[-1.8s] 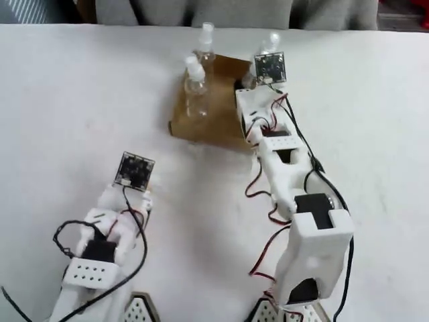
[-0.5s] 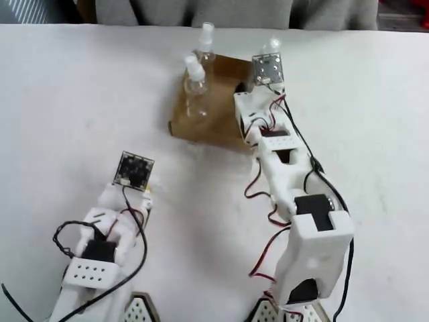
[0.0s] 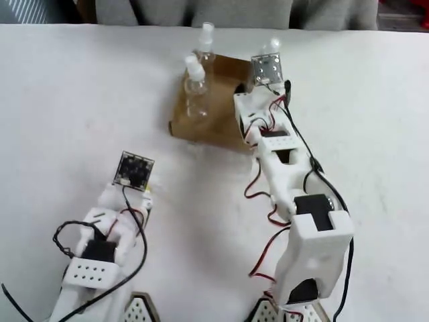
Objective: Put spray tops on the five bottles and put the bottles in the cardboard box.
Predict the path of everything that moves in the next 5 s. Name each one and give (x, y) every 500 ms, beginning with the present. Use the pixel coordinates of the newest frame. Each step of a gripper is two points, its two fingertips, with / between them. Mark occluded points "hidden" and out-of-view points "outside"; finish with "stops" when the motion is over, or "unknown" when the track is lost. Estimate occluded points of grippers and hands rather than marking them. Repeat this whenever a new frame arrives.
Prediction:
right gripper: (241, 84)/(288, 80) (241, 80)/(289, 76) (235, 81)/(282, 73) (235, 83)/(281, 74) (235, 85)/(281, 75) (234, 83)/(285, 75) (235, 71)/(296, 65) (244, 54)/(309, 50) (255, 74)/(314, 69) (251, 133)/(298, 118) (224, 167)/(261, 141)

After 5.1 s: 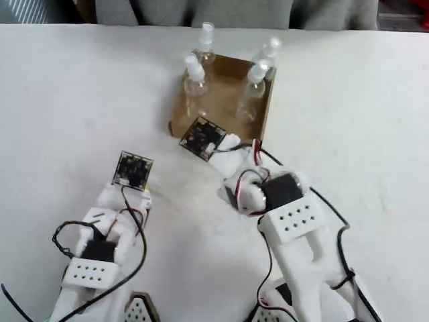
clear plastic bottle: (222, 157) (222, 157) (222, 157) (223, 159) (223, 173) (223, 190) (214, 207) (213, 210) (211, 214) (207, 216) (200, 215)
left gripper: (132, 188)/(145, 187) (132, 188)/(145, 187) (132, 188)/(145, 187) (132, 188)/(145, 187) (132, 188)/(145, 187) (132, 188)/(145, 187) (132, 188)/(145, 187) (117, 188)/(129, 187) (102, 188)/(114, 187) (84, 190)/(95, 187) (69, 191)/(80, 187)
right gripper: (218, 172)/(253, 145) (213, 170)/(243, 144) (212, 169)/(237, 145) (216, 170)/(232, 149) (215, 183)/(229, 162) (214, 199)/(227, 178) (206, 217)/(214, 195) (205, 220)/(211, 198) (203, 224)/(207, 201) (200, 227)/(202, 204) (194, 226)/(194, 203)

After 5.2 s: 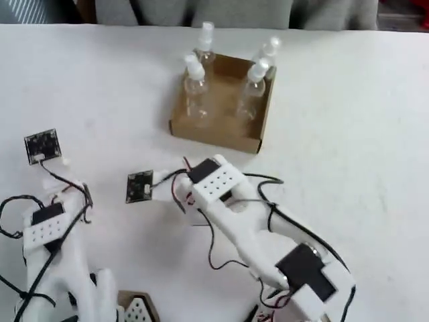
clear plastic bottle: (198, 215) (196, 212) (198, 209) (205, 205) (219, 201) (234, 196) (253, 193) (279, 189) stops
left gripper: (66, 191)/(78, 187) (66, 191)/(78, 187) (66, 191)/(78, 187) (67, 191)/(79, 187) (70, 191)/(81, 187) (73, 190)/(84, 187) (88, 187)/(100, 185) (122, 180)/(135, 180) (115, 181)/(142, 173) (111, 180)/(144, 165) (118, 182)/(151, 164)
right gripper: (192, 225)/(192, 203) (190, 223)/(190, 201) (188, 218)/(193, 197) (194, 213)/(201, 193) (208, 208)/(219, 189) (223, 204)/(236, 184) (240, 198)/(257, 180) (263, 191)/(283, 176) stops

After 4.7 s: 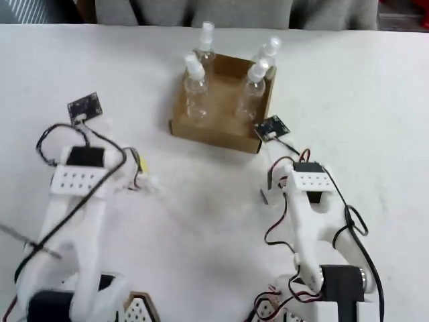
clear plastic bottle: (279, 191) (279, 191) (279, 191) (279, 191) (279, 191) (279, 191) (279, 191) (283, 189) (310, 169) (340, 136) (346, 113)
white spray top with tube: (158, 193) (158, 193) (158, 193) (158, 193) (157, 193) (156, 194) (149, 195) (147, 194) stops
left gripper: (110, 179)/(143, 162) (123, 184)/(156, 166) (128, 186)/(165, 164) (129, 186)/(167, 162) (135, 191)/(168, 174) (140, 188)/(165, 177) (142, 182)/(159, 182) (141, 181)/(155, 182) stops
right gripper: (263, 193)/(283, 178) (263, 193)/(283, 178) (263, 193)/(283, 178) (263, 193)/(283, 178) (263, 193)/(283, 178) (263, 193)/(283, 178) (263, 194)/(283, 179) (266, 190)/(288, 176) (296, 161)/(324, 151) (333, 119)/(364, 117) (342, 91)/(371, 98)

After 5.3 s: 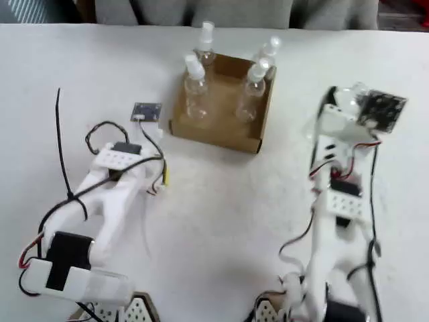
clear plastic bottle: (340, 112) (292, 138) (244, 164) (216, 180) stops
white spray top with tube: (146, 193) (133, 182) (120, 172) (104, 142) (107, 82) (114, 55) (102, 88) (114, 98) (155, 74) (195, 91) (205, 96)
left gripper: (141, 180)/(155, 181) (127, 169)/(143, 170) (114, 158)/(131, 158) (96, 126)/(117, 125) (97, 71)/(125, 70) (102, 46)/(135, 46) (89, 75)/(126, 75) (97, 79)/(135, 79) (135, 55)/(170, 58) (181, 76)/(212, 81) (193, 79)/(224, 87)
right gripper: (334, 87)/(364, 96) (280, 119)/(306, 118) (226, 152)/(248, 141) (194, 171)/(214, 154) stops

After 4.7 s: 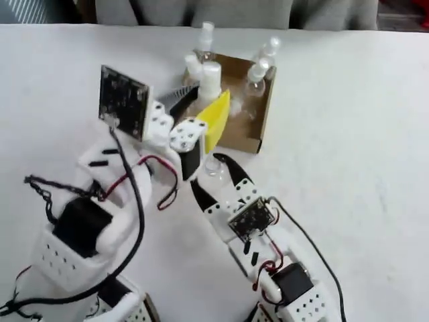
white spray top with tube: (210, 98) (201, 95) (195, 91) (197, 103) (202, 121) (214, 136) (214, 146) (209, 157) (205, 164) (207, 167) (212, 166)
left gripper: (200, 84)/(229, 91) (189, 76)/(221, 84) (180, 74)/(211, 80) (185, 87)/(213, 93) (191, 107)/(217, 115) (207, 123)/(231, 132) (207, 134)/(231, 143) (200, 145)/(223, 153) (195, 151)/(219, 159) (197, 155)/(224, 166) (200, 159)/(231, 175)

